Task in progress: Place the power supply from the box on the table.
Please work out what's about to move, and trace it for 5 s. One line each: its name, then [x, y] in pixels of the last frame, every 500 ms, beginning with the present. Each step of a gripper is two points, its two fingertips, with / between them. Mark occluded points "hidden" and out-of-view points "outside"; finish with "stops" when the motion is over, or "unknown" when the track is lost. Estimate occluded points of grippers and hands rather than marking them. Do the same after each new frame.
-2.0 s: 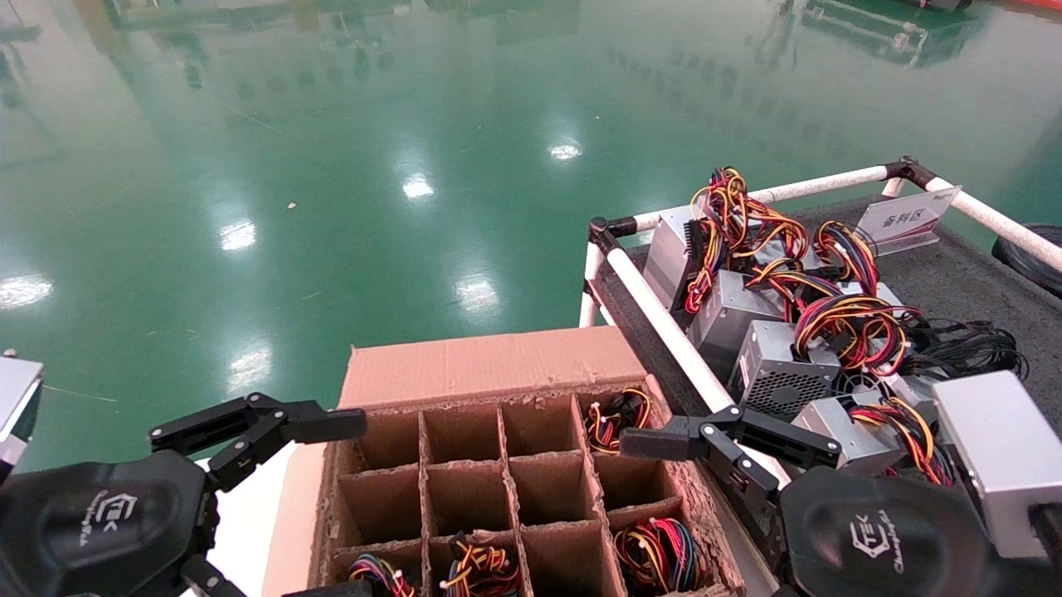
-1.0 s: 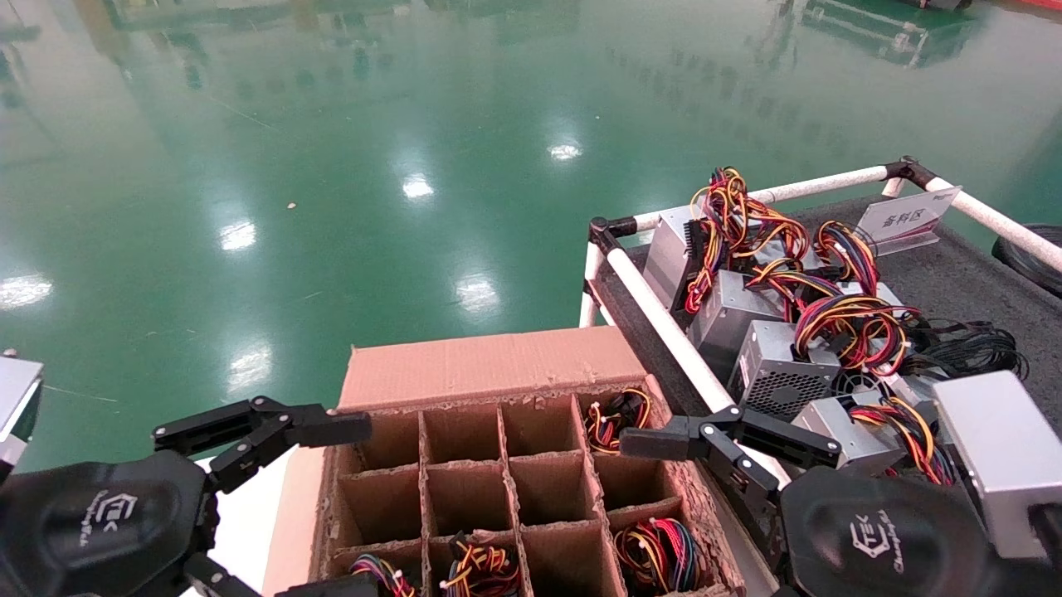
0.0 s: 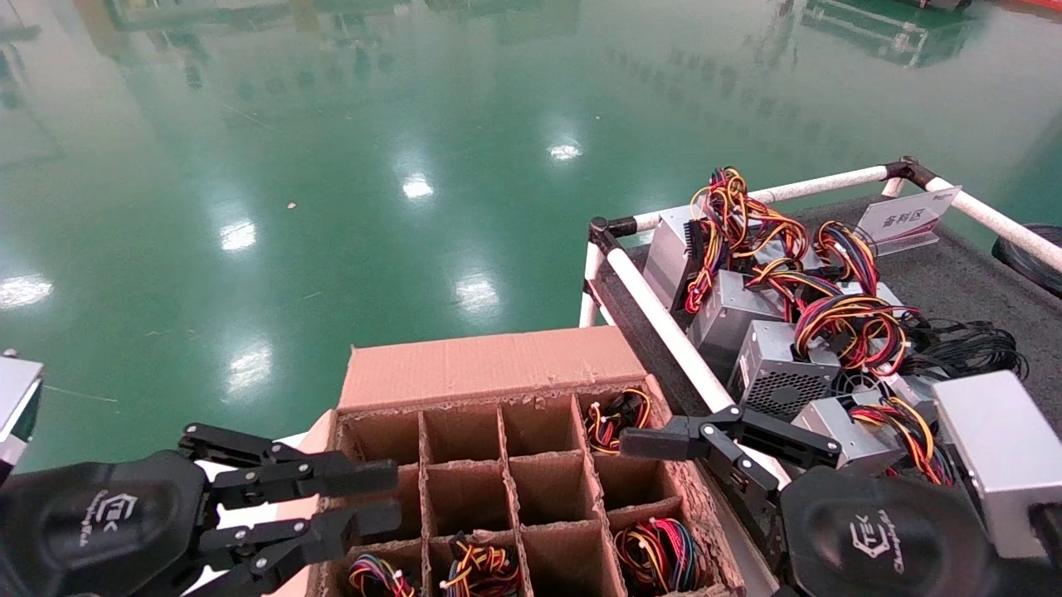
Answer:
gray power supply with colored wires: [480, 574] [480, 574] [480, 574] [480, 574] [480, 574] [480, 574] [480, 574] [478, 574] [474, 555] [520, 420] [738, 176]
left gripper: [397, 474]/[400, 514] [395, 489]/[397, 499] [395, 486]/[397, 502] [394, 469]/[398, 522] [382, 443]/[389, 557] [369, 429]/[375, 581] [363, 423]/[370, 590] stops
right gripper: [622, 441]/[614, 595] [624, 489]/[621, 595] [600, 570]/[602, 595] [540, 562]/[536, 595] [473, 538]/[463, 595] [466, 534]/[453, 595] [458, 539]/[444, 589] [452, 545]/[444, 566] [462, 479]/[455, 497] [542, 222]/[530, 243] [795, 0]/[784, 4]

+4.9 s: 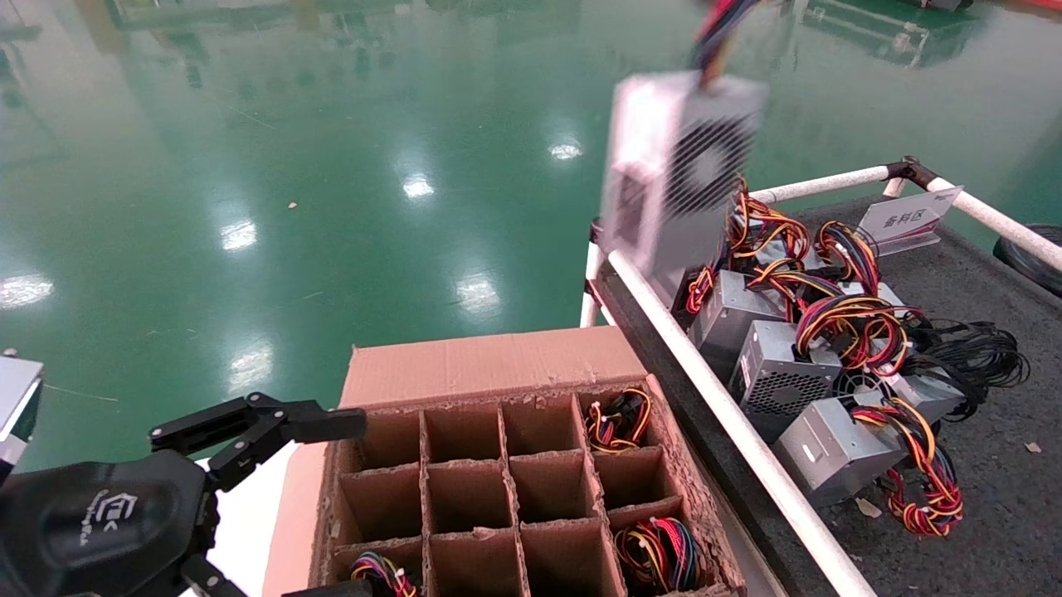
gray power supply with colored wires: [680, 176] [967, 176] [1029, 235] [1016, 292] [1016, 294] [994, 362] [999, 383] stops
black cable bundle: [962, 357] [962, 357] [962, 357] [962, 357] [962, 357] [964, 371] [967, 383] stops
right gripper: [738, 0]/[727, 0] [1024, 0]/[1014, 18] outside outside [1059, 202]/[1052, 222] [1039, 269]/[1032, 287] [1025, 282]/[1019, 300] [1012, 294]/[999, 308] [1019, 285]/[997, 307] [1029, 284]/[996, 308] [1044, 239]/[1010, 268]

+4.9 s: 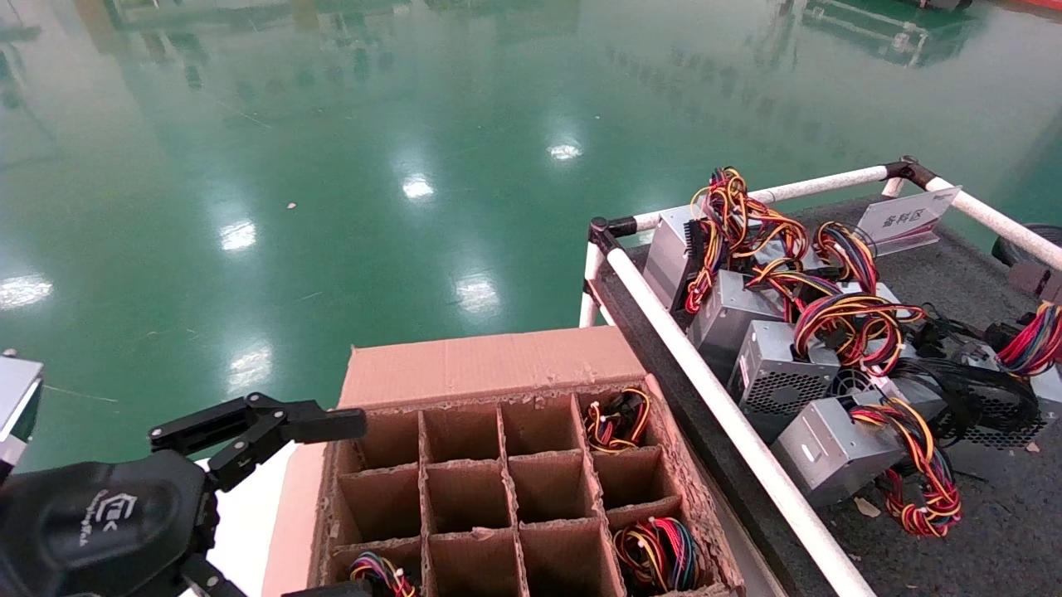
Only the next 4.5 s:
right gripper: [1042, 247]/[1009, 275] [1050, 207]/[1012, 240] [1027, 217]/[967, 240] [910, 245]/[863, 296] [792, 287]/[758, 375] [671, 389]/[650, 550] [635, 426]/[621, 591] [619, 446]/[611, 595] stops

